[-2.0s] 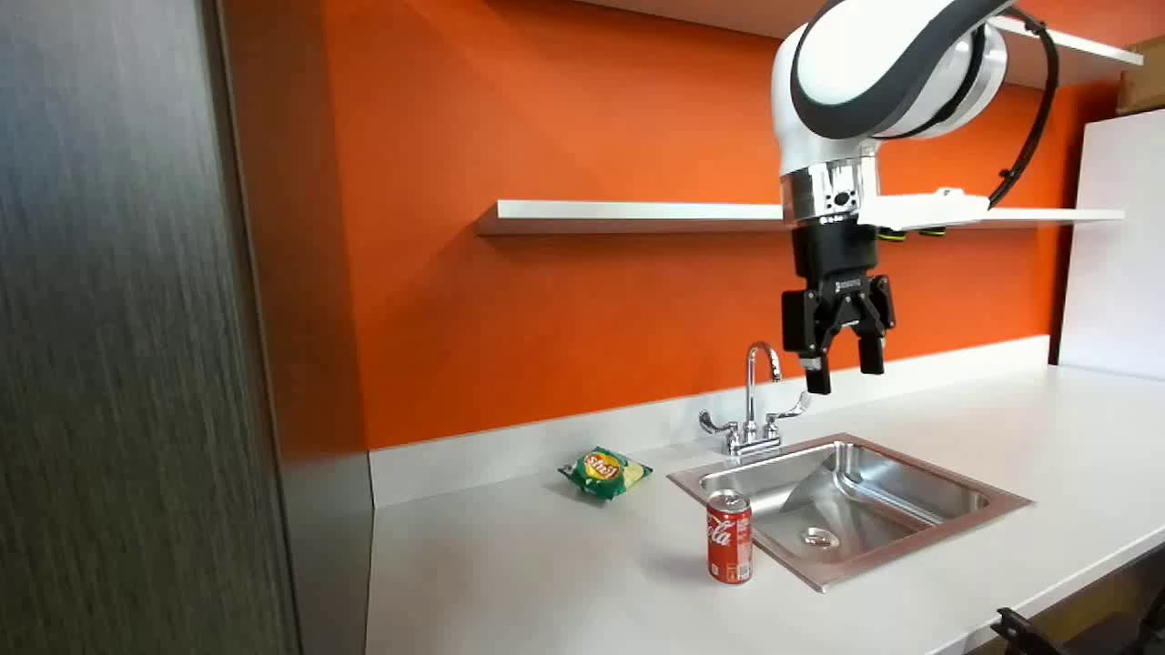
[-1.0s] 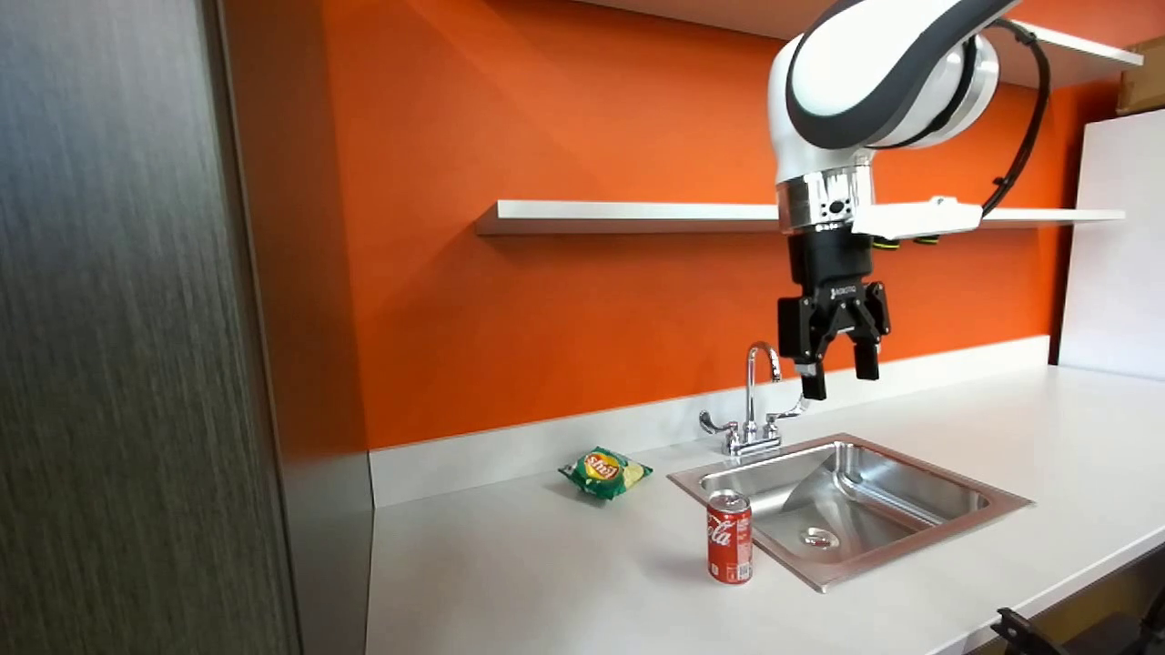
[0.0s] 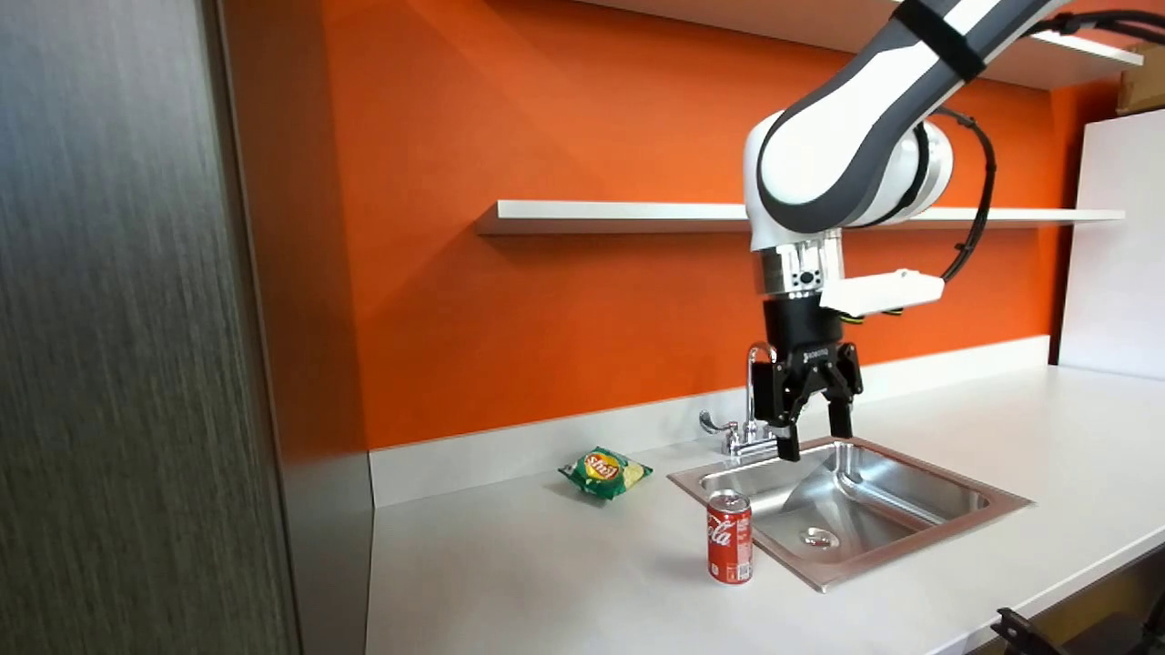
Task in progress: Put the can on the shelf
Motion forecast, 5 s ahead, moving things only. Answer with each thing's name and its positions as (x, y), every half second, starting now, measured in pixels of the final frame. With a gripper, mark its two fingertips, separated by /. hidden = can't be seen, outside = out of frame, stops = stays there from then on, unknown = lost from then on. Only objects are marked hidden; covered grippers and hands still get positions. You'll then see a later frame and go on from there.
gripper: (838, 436)/(794, 458) (833, 486)/(789, 510) (843, 532)/(800, 561) (827, 558)/(780, 586) (796, 555)/(748, 579) (772, 541)/(720, 561) (765, 525)/(710, 543) (766, 522)/(710, 540) stops

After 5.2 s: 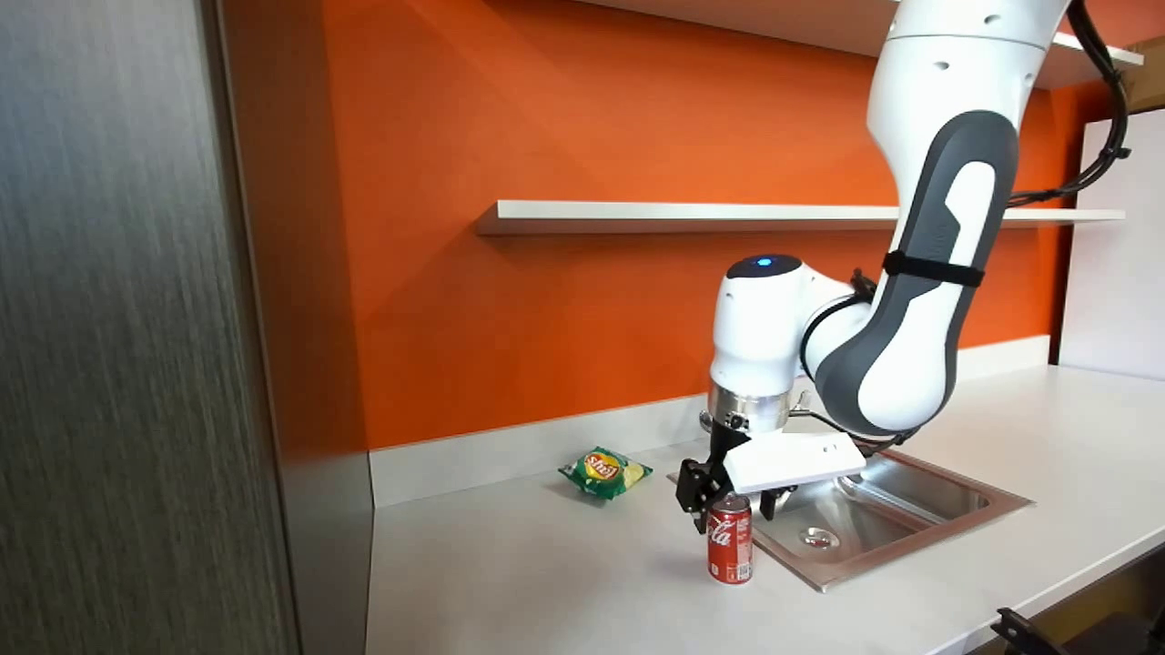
red soda can: (730, 539) (728, 538) (726, 536) (725, 532) (718, 513) (714, 478) (725, 409) (728, 329) (710, 245) (691, 169) (670, 126)
gripper: (761, 515)/(702, 531) (748, 520)/(709, 530) (746, 519)/(708, 529) (745, 514)/(707, 524) (742, 497)/(703, 504) (732, 466)/(692, 473) (750, 388)/(710, 396) (754, 311)/(713, 317) (735, 225)/(696, 230) (717, 142)/(676, 146) (698, 101)/(659, 103)

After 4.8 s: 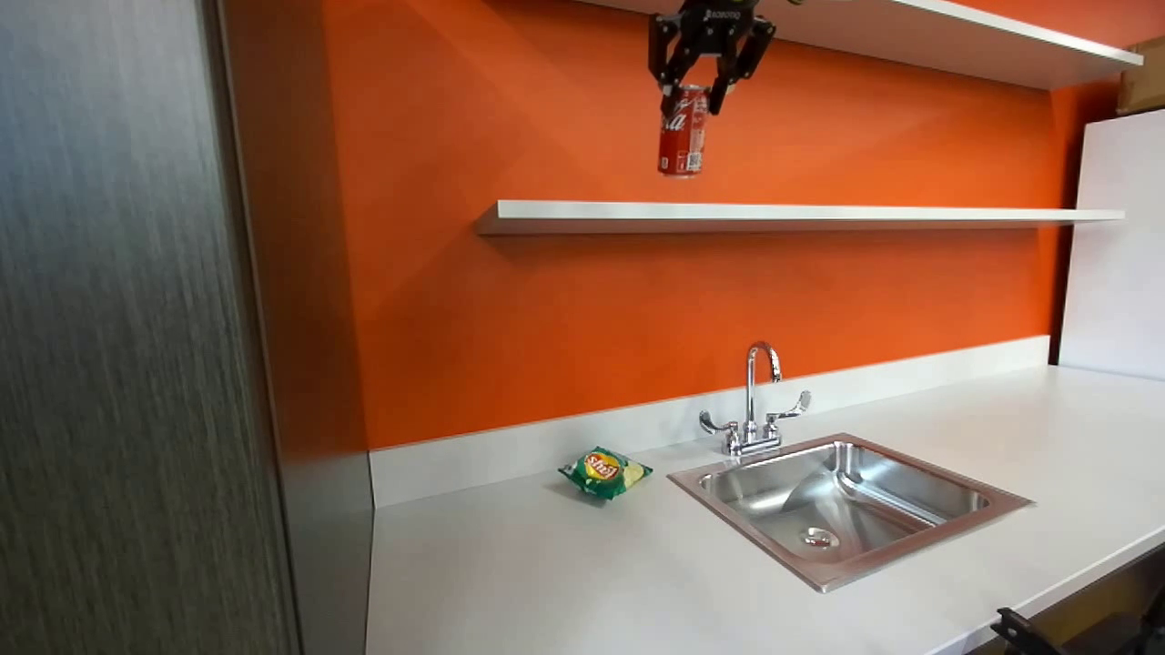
red soda can: (683, 131) (652, 121) (623, 135) (612, 149) (604, 159) (600, 165) (598, 169) stops
gripper: (709, 110)/(669, 112) (675, 100)/(637, 102) (645, 115)/(609, 117) (632, 132)/(599, 134) (623, 141)/(590, 144) (618, 150)/(585, 152) (614, 158)/(583, 160) (616, 160)/(580, 162) (622, 152)/(575, 155) (623, 151)/(575, 154) (634, 148)/(584, 152)

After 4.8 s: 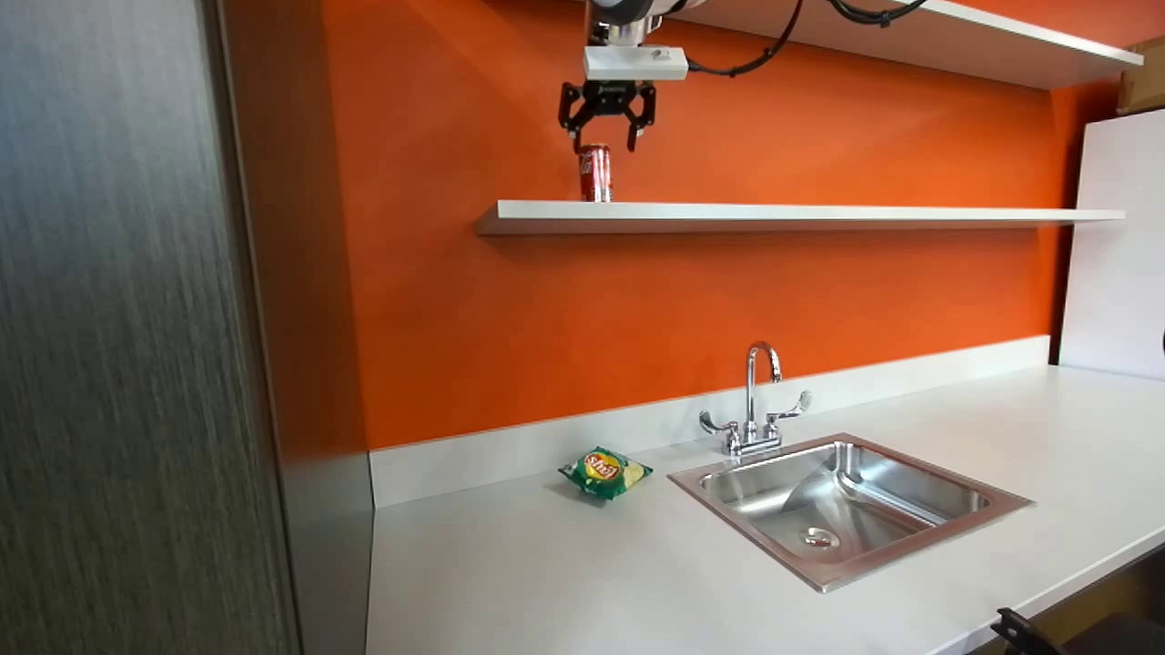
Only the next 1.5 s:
gripper: (628, 149)/(579, 152) (649, 144)/(596, 151) (690, 156)/(631, 170) (712, 224)/(654, 241)

